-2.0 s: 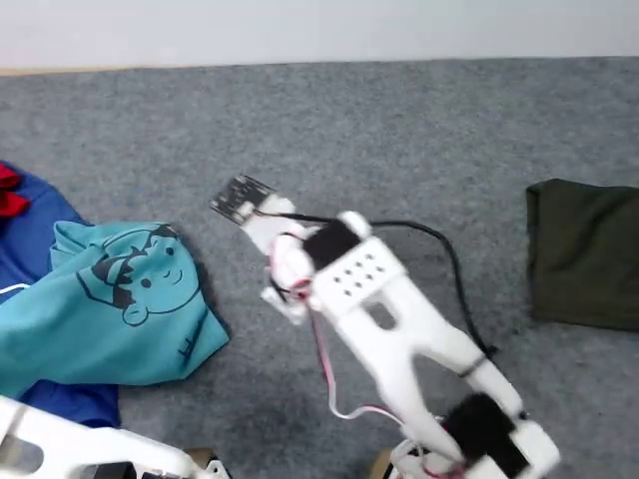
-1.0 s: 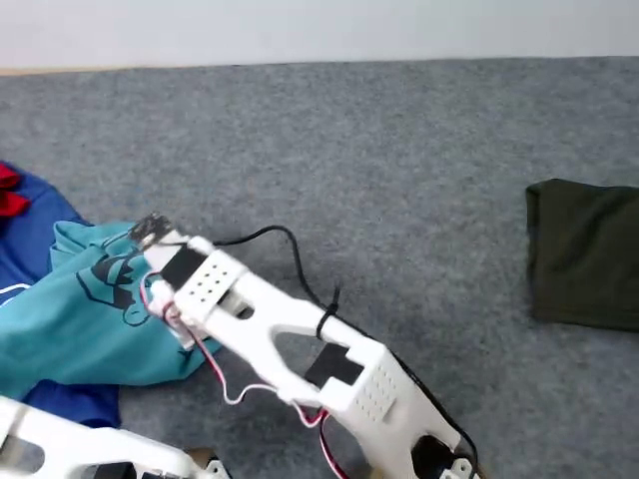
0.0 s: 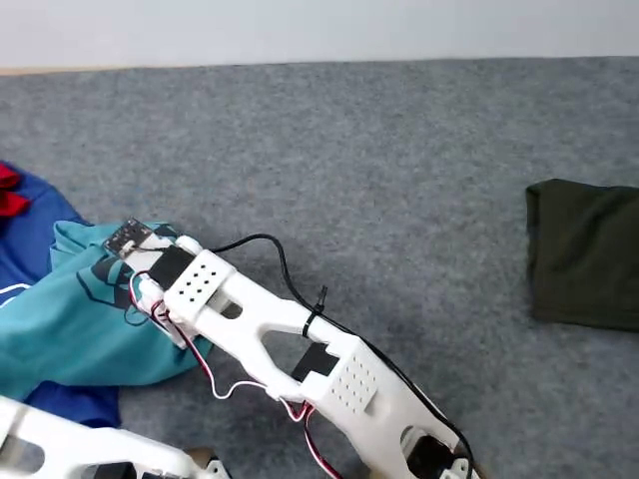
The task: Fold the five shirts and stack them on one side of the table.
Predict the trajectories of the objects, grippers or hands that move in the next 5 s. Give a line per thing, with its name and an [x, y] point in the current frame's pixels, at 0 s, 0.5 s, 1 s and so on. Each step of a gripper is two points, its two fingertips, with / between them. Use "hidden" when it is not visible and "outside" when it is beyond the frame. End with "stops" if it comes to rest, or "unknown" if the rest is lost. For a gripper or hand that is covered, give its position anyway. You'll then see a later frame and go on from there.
teal printed T-shirt: [105, 314] [98, 312] [115, 289] [150, 244] [182, 259] [213, 274] [228, 244] [255, 256] [269, 255] [275, 273] [277, 279]
left gripper: outside outside outside outside outside outside [8, 98]/[14, 96] [110, 119]/[116, 119] [128, 142]/[134, 141] [143, 194]/[148, 191] [159, 214]/[163, 210]
right gripper: [188, 332]/[194, 327] [174, 303]/[180, 298] [222, 231]/[229, 226] [321, 170]/[330, 166] [387, 152]/[398, 150] [452, 133]/[466, 134] [424, 192]/[432, 190] [421, 179]/[428, 177] [425, 159]/[432, 157] [408, 172]/[415, 170] [395, 189]/[406, 186]

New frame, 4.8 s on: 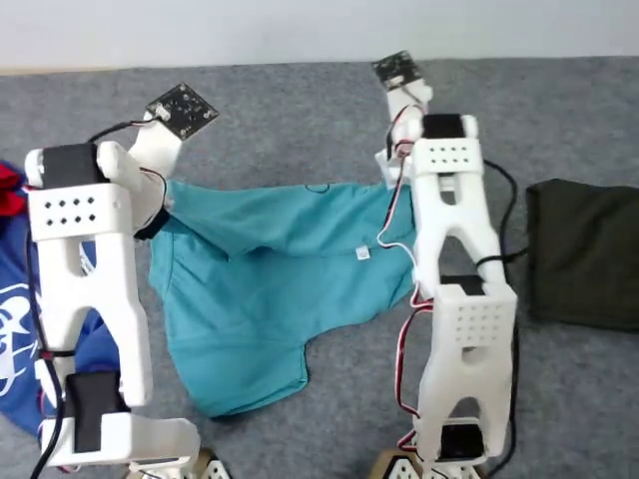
teal printed T-shirt: [277, 279] [277, 279] [277, 279] [277, 279] [277, 279] [277, 278] [277, 277] [277, 278] [277, 278] [277, 277] [272, 264]
left gripper: [157, 213]/[161, 209] [162, 216]/[166, 212] [166, 219]/[170, 215] [166, 219]/[170, 215] [166, 219]/[170, 215] [166, 219]/[170, 215] [166, 219]/[170, 215] [166, 219]/[170, 215] [166, 218]/[170, 214] [160, 212]/[164, 208] [133, 176]/[138, 173]
right gripper: [399, 189]/[406, 187] [388, 189]/[404, 184] [381, 206]/[403, 194] [379, 235]/[397, 214] [374, 239]/[386, 224] [371, 220]/[378, 215] [370, 204]/[379, 198] [370, 227]/[386, 212] [379, 241]/[391, 227] [386, 223]/[393, 216] [396, 179]/[404, 176]

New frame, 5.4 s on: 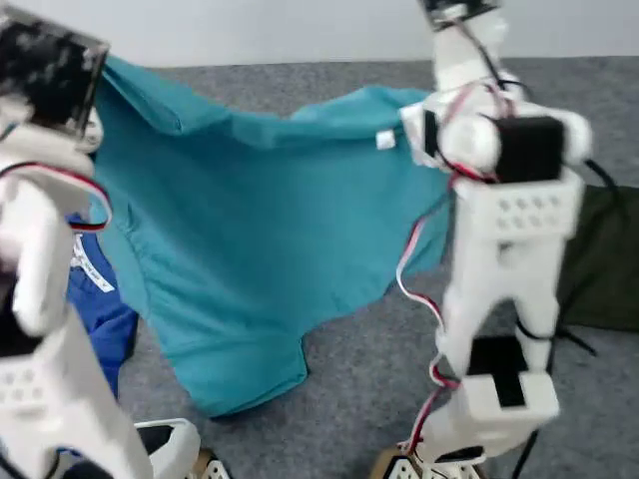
teal printed T-shirt: [255, 222] [277, 173] [253, 248] [258, 266] [275, 261] [280, 242] [282, 242] [282, 256] [283, 273] [284, 282] [281, 290]
left gripper: [55, 66]/[62, 66] outside outside outside [112, 76]/[119, 77] [128, 80]/[134, 81] [132, 87]/[138, 88] [141, 127]/[146, 127] [149, 193]/[154, 189] [150, 243]/[154, 239] [155, 308]/[159, 304]
right gripper: [431, 121]/[440, 119] [533, 116]/[550, 122] [537, 191]/[556, 201] [492, 200]/[506, 205] [440, 188]/[449, 187] [427, 139]/[435, 138] [418, 141]/[425, 140] [409, 161]/[416, 160] [411, 192]/[418, 190] [421, 225]/[427, 221] [423, 281]/[429, 277]

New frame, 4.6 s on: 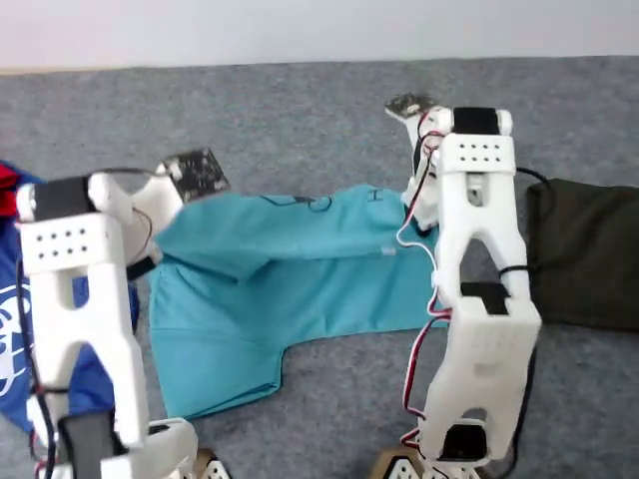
teal printed T-shirt: [284, 285] [281, 291] [283, 296] [281, 301] stops
left gripper: [151, 256]/[155, 252] [156, 321]/[160, 317] [153, 339]/[157, 335] [161, 366]/[165, 362] [164, 378]/[169, 365] [162, 377]/[169, 356] [148, 349]/[162, 328] [133, 322]/[155, 300] [97, 314]/[123, 294] [45, 318]/[75, 303] [31, 323]/[59, 308]
right gripper: [422, 234]/[428, 230] [423, 293]/[429, 289] [437, 303]/[443, 299] [433, 326]/[439, 322] [431, 338]/[440, 327] [429, 343]/[442, 326] [429, 343]/[442, 326] [429, 343]/[442, 326] [426, 320]/[443, 304] [421, 280]/[443, 267] [413, 263]/[438, 255]

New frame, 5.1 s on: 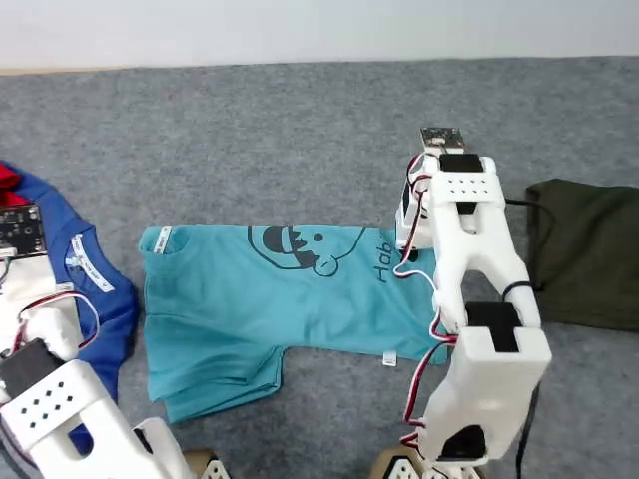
teal printed T-shirt: [280, 303] [280, 303] [280, 303] [281, 300] [282, 297] [285, 292] [290, 285] stops
left gripper: [30, 324]/[58, 309] [34, 326]/[62, 311] [34, 326]/[62, 311] [34, 326]/[62, 311] [34, 326]/[62, 311] [34, 326]/[62, 311] [34, 326]/[62, 311] [37, 328]/[65, 313] [40, 330]/[68, 314] [134, 359]/[147, 335] [202, 383]/[206, 353]
right gripper: [411, 260]/[436, 253] [399, 259]/[425, 254] [392, 242]/[413, 239] [398, 227]/[413, 226] [403, 213]/[413, 212] [410, 205]/[417, 205] [418, 202]/[425, 202] [413, 196]/[429, 196] [408, 191]/[432, 191] [465, 230]/[487, 227] [516, 266]/[536, 261]

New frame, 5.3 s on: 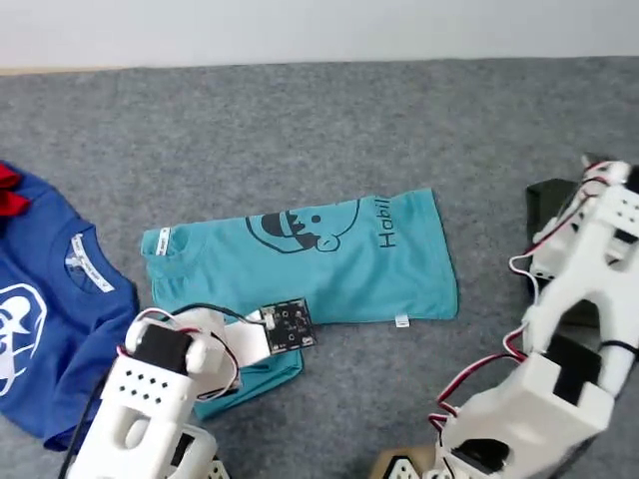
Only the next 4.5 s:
teal printed T-shirt: [291, 284] [291, 284] [291, 284] [291, 284] [293, 279] [299, 270] [304, 263] stops
left gripper: [222, 393]/[223, 362] [229, 393]/[228, 363] [236, 393]/[232, 365] [240, 387]/[237, 368] [244, 357]/[243, 351] [253, 316]/[252, 310] [257, 283]/[257, 277] [249, 265]/[248, 254] [238, 254]/[237, 235] [214, 234]/[215, 214]
right gripper: [542, 283]/[561, 278] [551, 287]/[570, 282] [551, 287]/[570, 282] [551, 287]/[570, 282] [551, 287]/[570, 282] [551, 287]/[570, 282] [550, 289]/[569, 284] [547, 295]/[567, 288] [541, 303]/[564, 290] [527, 301]/[550, 288]

